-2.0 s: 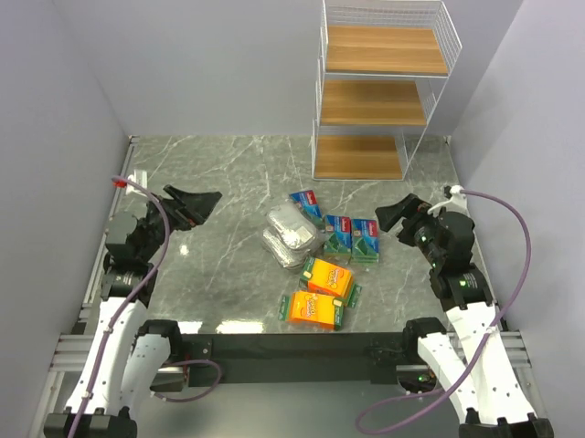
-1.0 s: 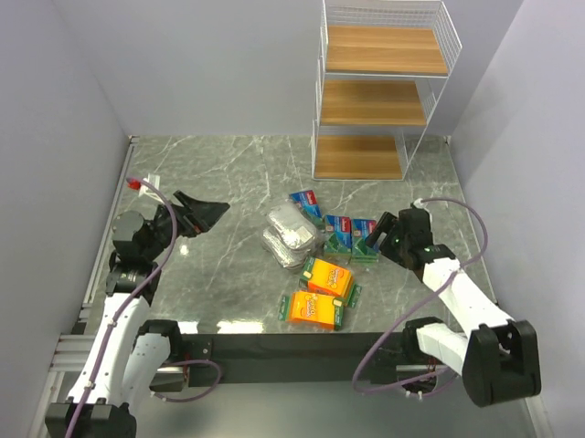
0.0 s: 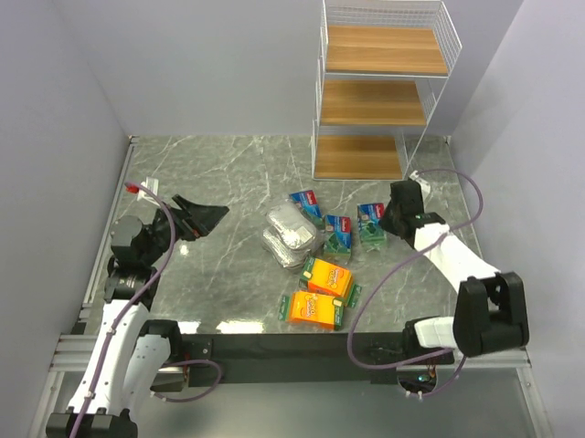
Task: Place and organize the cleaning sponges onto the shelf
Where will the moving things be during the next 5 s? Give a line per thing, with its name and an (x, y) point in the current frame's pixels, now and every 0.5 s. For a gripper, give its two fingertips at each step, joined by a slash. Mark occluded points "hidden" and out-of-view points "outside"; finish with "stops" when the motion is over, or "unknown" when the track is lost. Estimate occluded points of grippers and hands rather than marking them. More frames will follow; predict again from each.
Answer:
blue and green sponge pack: (371, 226) (371, 223) (371, 221) (371, 221) (371, 221) (374, 217) (372, 212) (371, 208) (376, 211) (385, 196) (388, 171)
robot's left gripper: (211, 211)/(226, 207) (211, 213)/(226, 208) (210, 213)/(226, 208) (211, 214)/(226, 210) (212, 217)/(227, 212) (213, 221)/(227, 216) stops
robot's right gripper: (385, 223)/(386, 223) (388, 211)/(407, 221) (368, 238)/(381, 254) (369, 232)/(375, 252) (371, 233)/(375, 252) (379, 227)/(381, 243) (377, 221)/(380, 237) (373, 218)/(374, 221) (378, 219)/(378, 219) (388, 196)/(388, 196) (392, 164)/(392, 164)

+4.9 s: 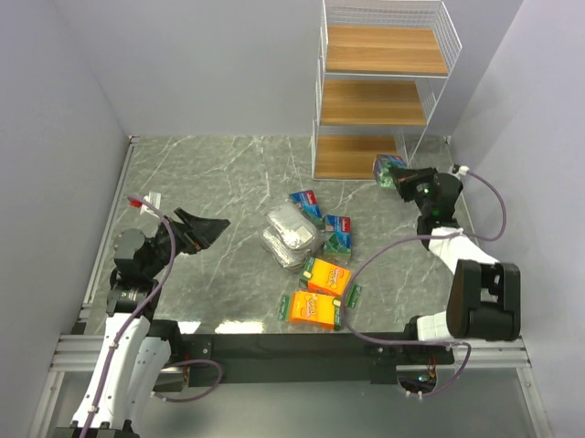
blue and green sponge pack: (389, 172) (383, 166) (385, 165) (384, 163) (383, 162) (387, 159) stops
robot's right gripper: (392, 168)/(392, 168) (385, 162)/(385, 162) (387, 169)/(387, 169) (386, 172)/(386, 172) (383, 169)/(383, 169) (387, 163)/(387, 163) (389, 166)/(389, 166) (389, 162)/(390, 165) (387, 156)/(392, 176) (373, 198)/(381, 218) (344, 229)/(358, 245)

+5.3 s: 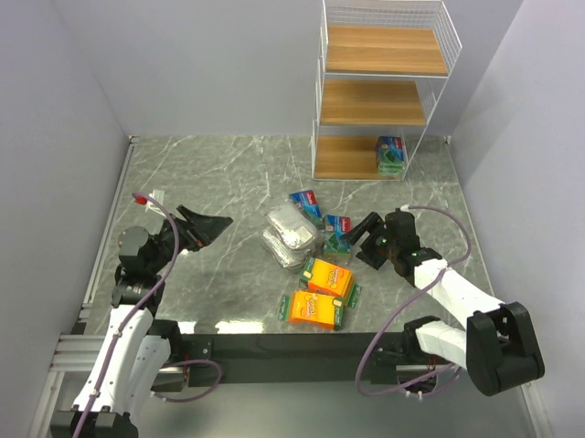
blue and green sponge pack: (337, 237) (337, 237) (336, 234) (344, 228) (346, 228) (346, 227) (345, 223) (349, 207) (363, 175) (361, 157) (359, 160)
robot's right gripper: (341, 237)/(356, 253) (334, 248)/(347, 266) (335, 237)/(344, 257) (361, 226)/(369, 247) (361, 226)/(369, 245) (349, 235)/(357, 254) (352, 236)/(352, 237) (356, 225)/(356, 225) (368, 183)/(368, 183) (361, 160)/(361, 160) (361, 169)/(361, 169)

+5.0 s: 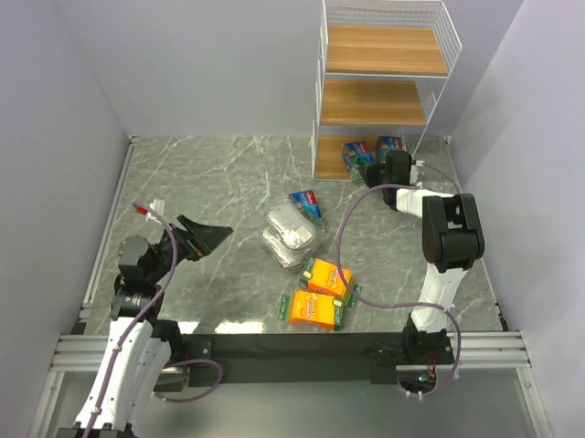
blue and green sponge pack: (307, 209) (307, 209) (307, 209) (307, 209) (307, 209) (305, 209) (305, 210) (307, 207) (310, 202) (323, 196) (337, 184)
silver sponge pack: (292, 225) (292, 225) (292, 225) (292, 225) (291, 226) (285, 229) (277, 235) stops
robot's right gripper: (361, 169)/(361, 169) (366, 169)/(366, 169) (364, 161)/(365, 170) (364, 159)/(365, 173) (327, 192)/(333, 201) (297, 224)/(305, 230) (302, 227)/(311, 237) (311, 216)/(317, 228) (313, 214)/(313, 214) (336, 210)/(336, 210) (338, 188)/(338, 188)

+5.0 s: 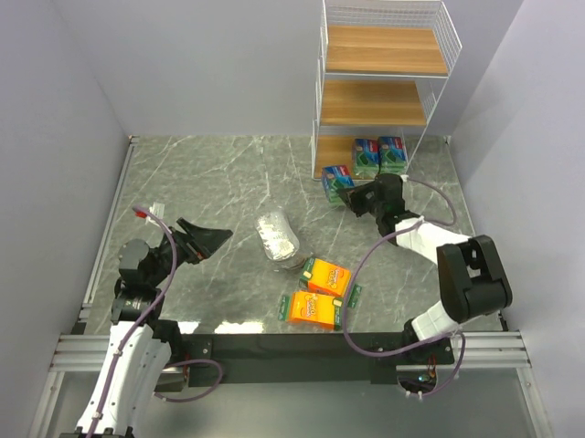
blue and green sponge pack: (337, 184) (335, 153) (334, 157) (336, 157) stops
robot's right gripper: (339, 191)/(339, 191) (335, 160)/(335, 160) (332, 162)/(332, 162) (335, 167)/(335, 167) (338, 167)/(338, 167) (337, 158)/(340, 171) (334, 177)/(340, 189) (318, 231)/(330, 246) (287, 256)/(301, 271) (280, 258)/(296, 276) (278, 251)/(287, 264)

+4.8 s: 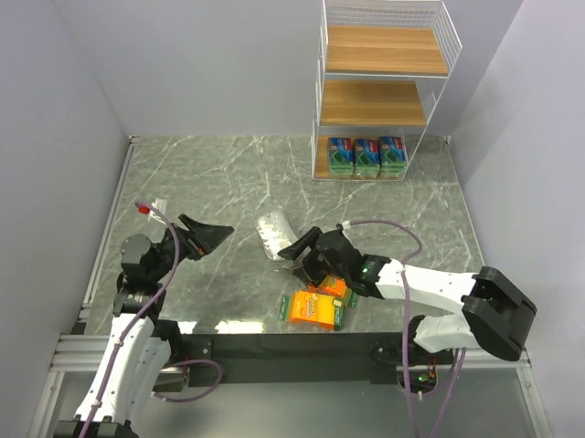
silver sponge pack: (277, 235) (273, 233) (289, 225) (334, 191) (369, 147) (381, 114) (386, 101) (401, 101) stops
robot's right gripper: (280, 253)/(293, 271) (282, 254)/(284, 257) (292, 241)/(292, 241) (330, 212)/(330, 212) (374, 158)/(374, 158) (380, 120)/(380, 120) (383, 117)/(383, 117) (400, 110)/(400, 110) (402, 111)/(402, 111) (401, 106)/(401, 121) (405, 122)/(406, 138)

